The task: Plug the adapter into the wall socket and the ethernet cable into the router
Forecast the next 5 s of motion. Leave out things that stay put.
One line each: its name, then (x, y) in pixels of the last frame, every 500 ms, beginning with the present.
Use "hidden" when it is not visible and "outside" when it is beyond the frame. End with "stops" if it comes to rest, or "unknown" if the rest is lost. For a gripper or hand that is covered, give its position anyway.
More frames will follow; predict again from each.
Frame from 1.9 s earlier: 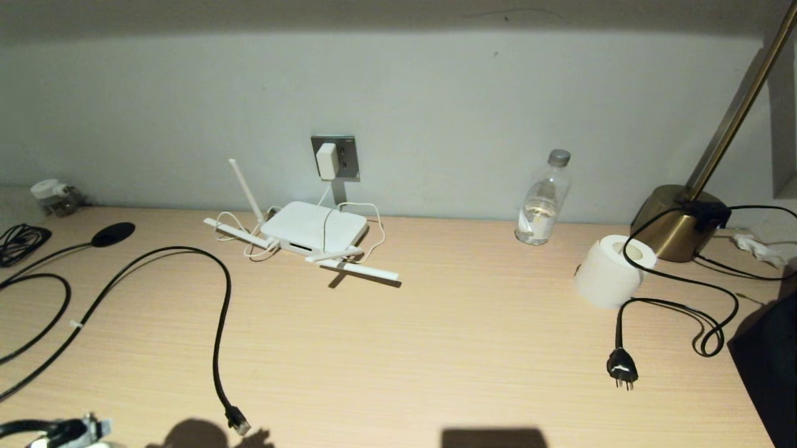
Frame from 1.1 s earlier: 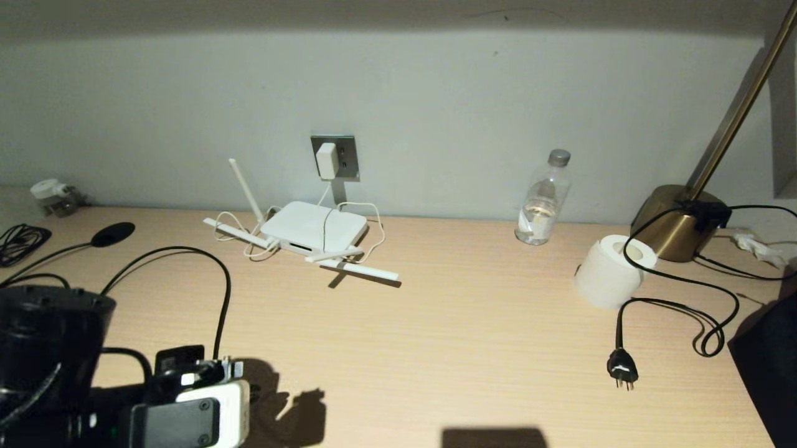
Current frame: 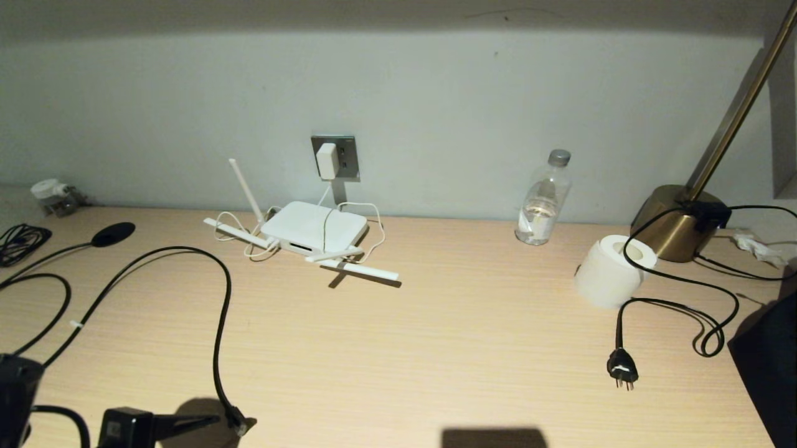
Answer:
black ethernet cable: (127, 311) (127, 311) (127, 311) (128, 309) (130, 306) (131, 305) (134, 301) stops
robot's left gripper: outside (189, 430) (204, 418) (222, 386) (242, 357) (241, 362) (256, 350) (252, 359) (244, 358) (250, 349) (252, 348)

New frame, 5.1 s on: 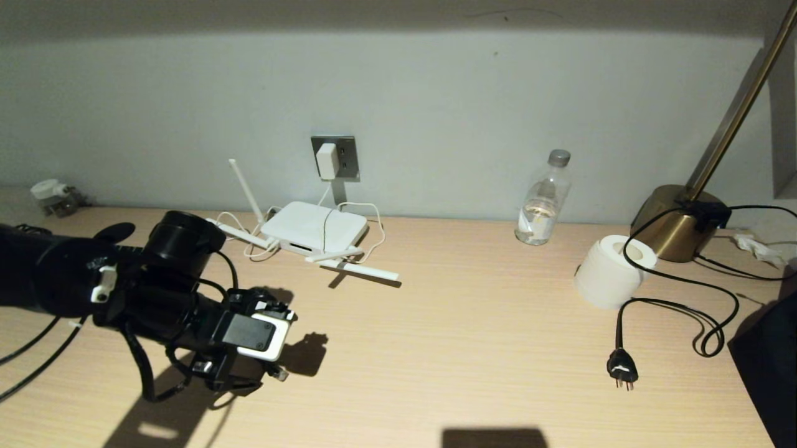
robot's left gripper: (252, 348) (253, 348) (256, 349) (255, 351) (255, 351) (252, 355) (231, 374) (233, 329) (251, 293) (234, 301) (236, 306)

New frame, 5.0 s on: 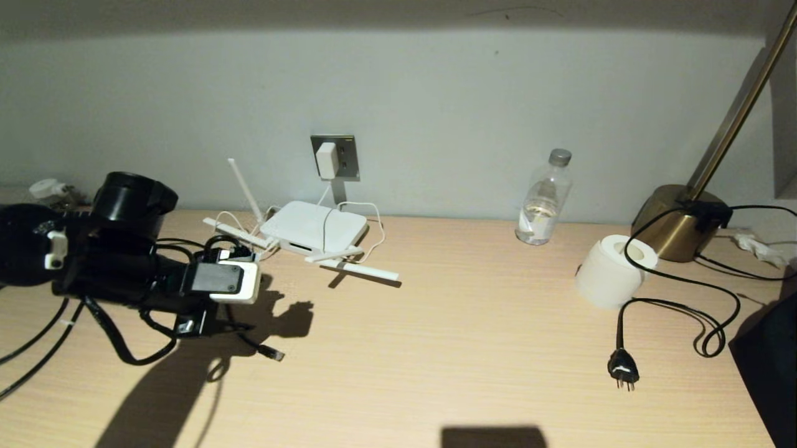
robot's left gripper: (236, 306) (236, 319) (244, 324) (250, 324) (252, 321) (266, 323) (263, 322) stops

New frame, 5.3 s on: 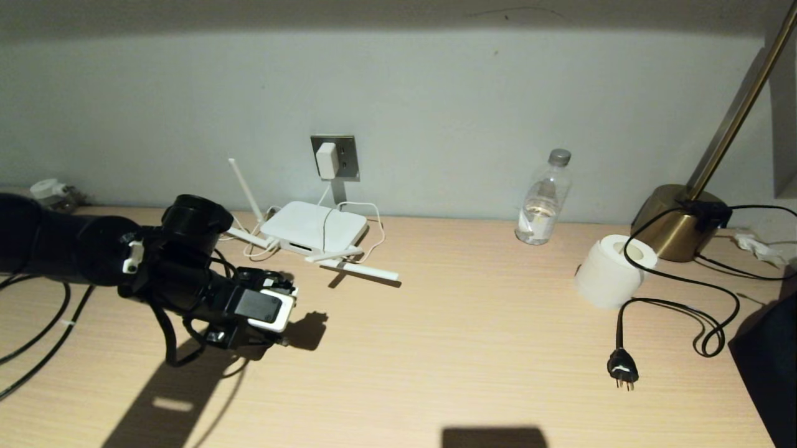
black ethernet cable: (135, 289) (133, 289) (132, 290) (123, 294) (124, 287) (130, 279) (132, 278) (133, 276) (133, 275) (130, 274) (113, 287)
robot's left gripper: (258, 322) (255, 336) (246, 340) (221, 352) (232, 324) (268, 288) (279, 286) (278, 278) (278, 265) (268, 269) (222, 280)

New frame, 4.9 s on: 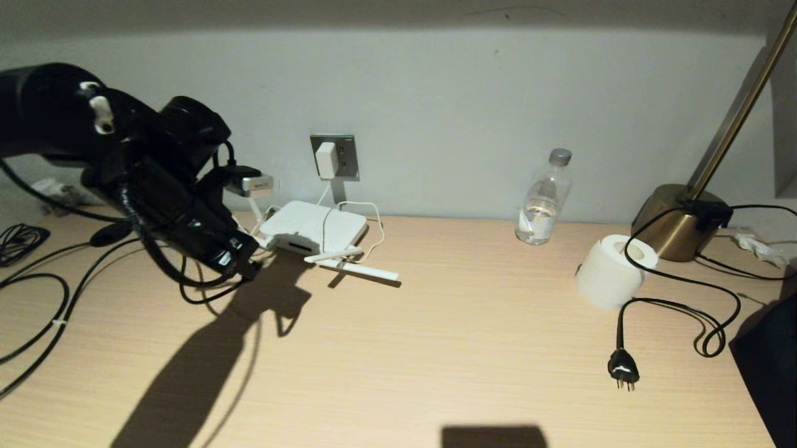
black ethernet cable: (118, 279) (100, 311) (87, 329) (86, 343) (90, 358) (92, 367) (91, 369) (88, 371) (84, 372) stops
robot's left gripper: (241, 269) (144, 343) (71, 386) (61, 379) (65, 377) (63, 384) (63, 385) (55, 397) (46, 407) (45, 412) (42, 413)

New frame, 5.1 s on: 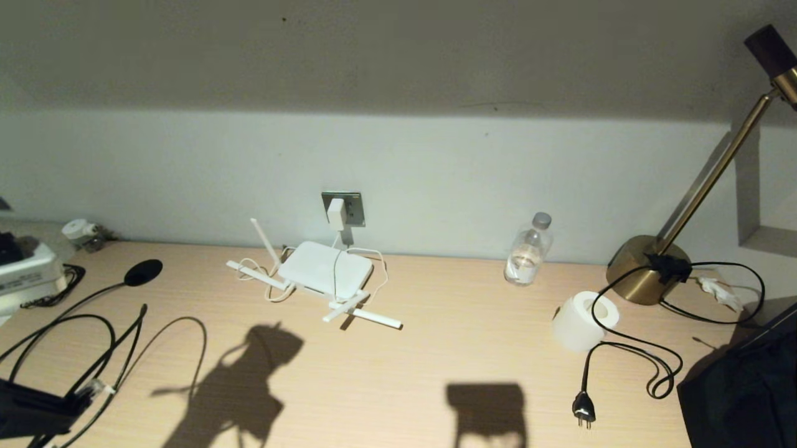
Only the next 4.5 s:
black ethernet cable: (80, 373) (73, 369) (62, 363) (61, 356) (69, 346) (81, 330) (97, 314) (108, 302) (108, 296) (105, 291)
robot's left gripper: (42, 413) (39, 425) (40, 427) (61, 420) (156, 352) (184, 330) (241, 307) (256, 291) (260, 270) (254, 265)

